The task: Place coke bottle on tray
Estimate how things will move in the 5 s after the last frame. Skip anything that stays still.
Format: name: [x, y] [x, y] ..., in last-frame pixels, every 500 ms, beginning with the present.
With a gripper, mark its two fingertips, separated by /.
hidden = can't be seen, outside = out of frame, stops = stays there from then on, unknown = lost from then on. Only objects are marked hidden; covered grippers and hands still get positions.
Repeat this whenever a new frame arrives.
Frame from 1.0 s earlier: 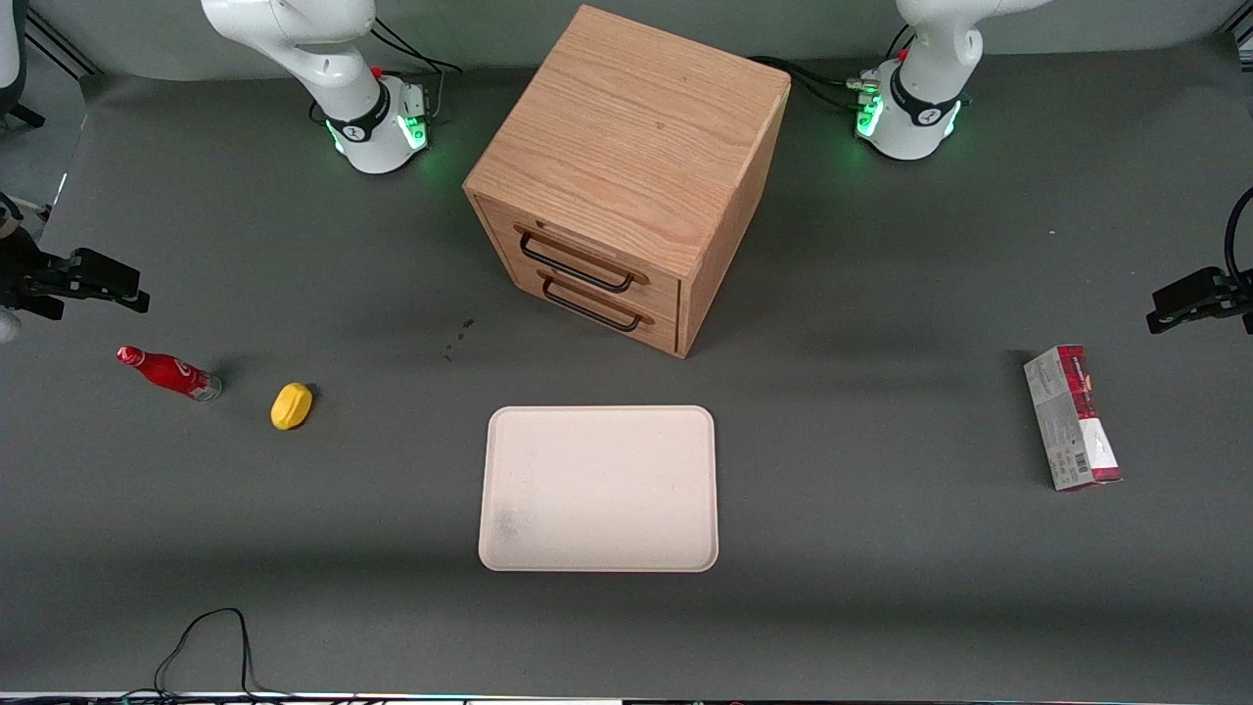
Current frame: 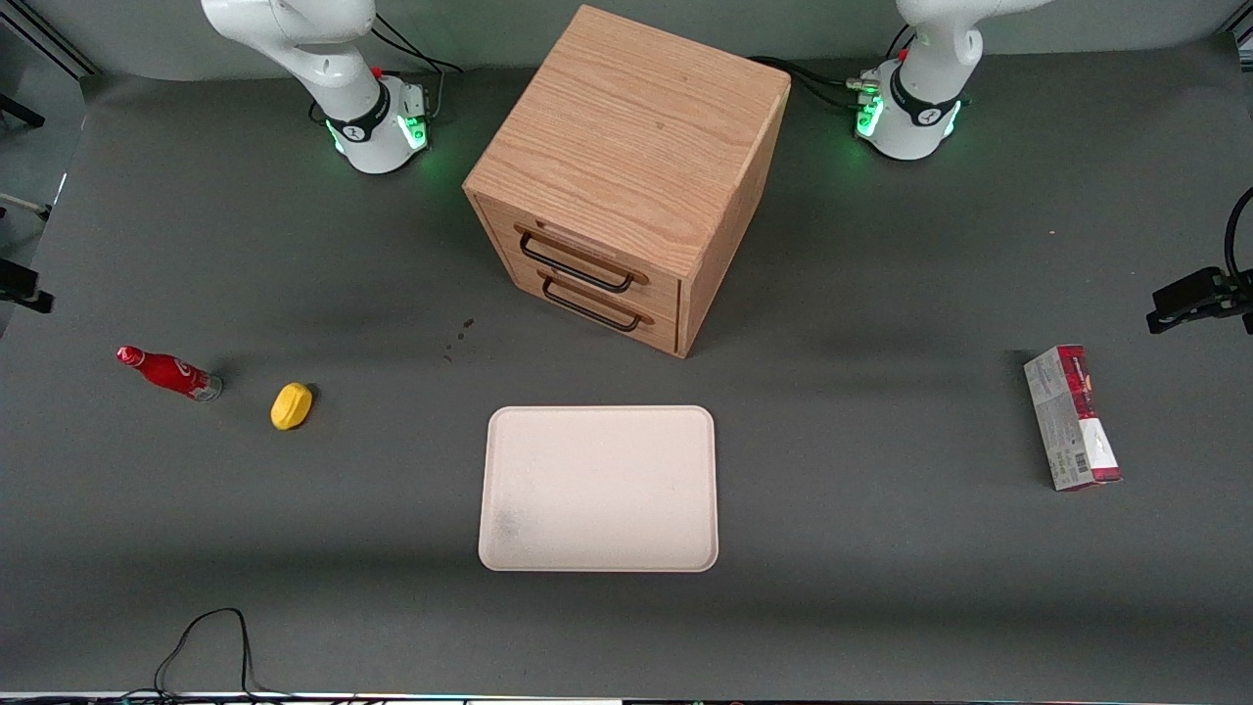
red coke bottle: [172, 374] [172, 374] [172, 374] [172, 374] [172, 374] [172, 374] [174, 374] [174, 371] [111, 367] [27, 356] [102, 362]
gripper: outside/[49, 306] outside/[1, 297] [17, 339]/[81, 332] [78, 355]/[136, 349] [115, 373]/[168, 364] [110, 368]/[162, 359] [125, 365]/[166, 358] [141, 362]/[159, 359] [65, 366]/[87, 360] outside outside/[15, 352]

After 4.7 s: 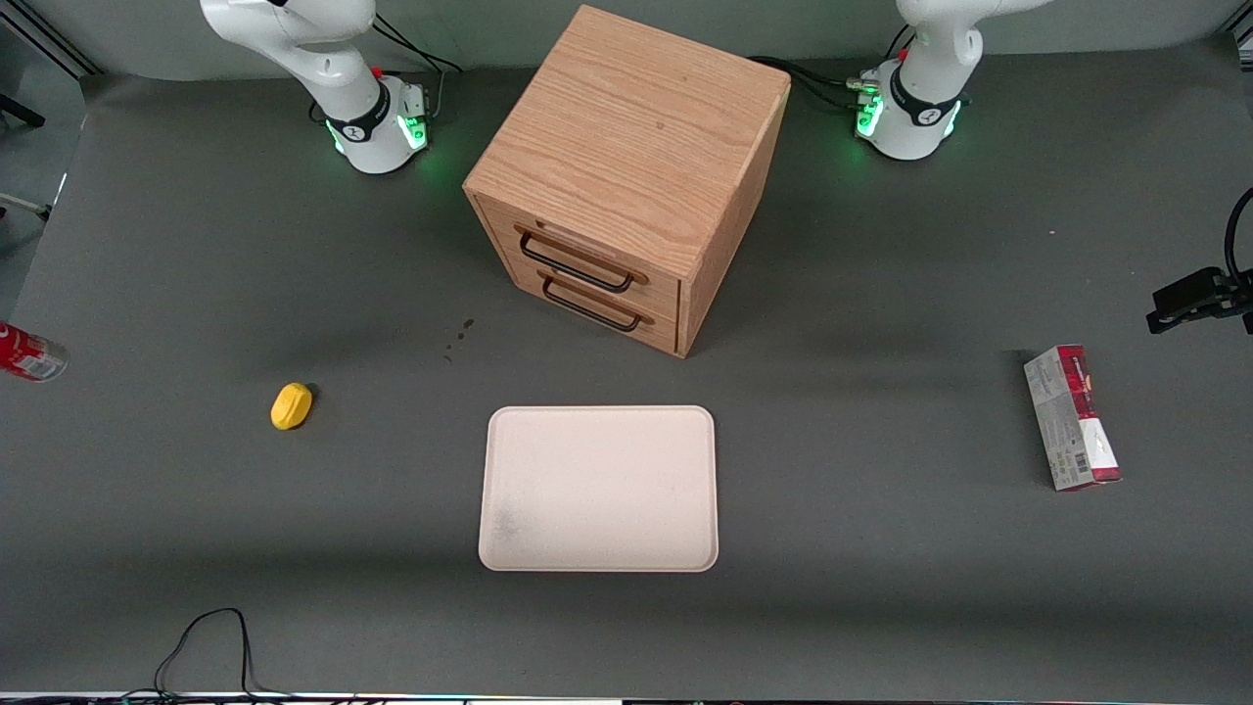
red coke bottle: [6, 347] [193, 376] [380, 406] [462, 434] [497, 482] [505, 501] stops
gripper: outside [120, 397]/[150, 383] [350, 400]/[377, 387] [435, 421]/[459, 407] [474, 483]/[495, 472] [488, 503]/[507, 492] [469, 514]/[509, 492] [400, 459]/[467, 435] [250, 360]/[330, 343] [124, 317]/[202, 313] [90, 308]/[165, 309]

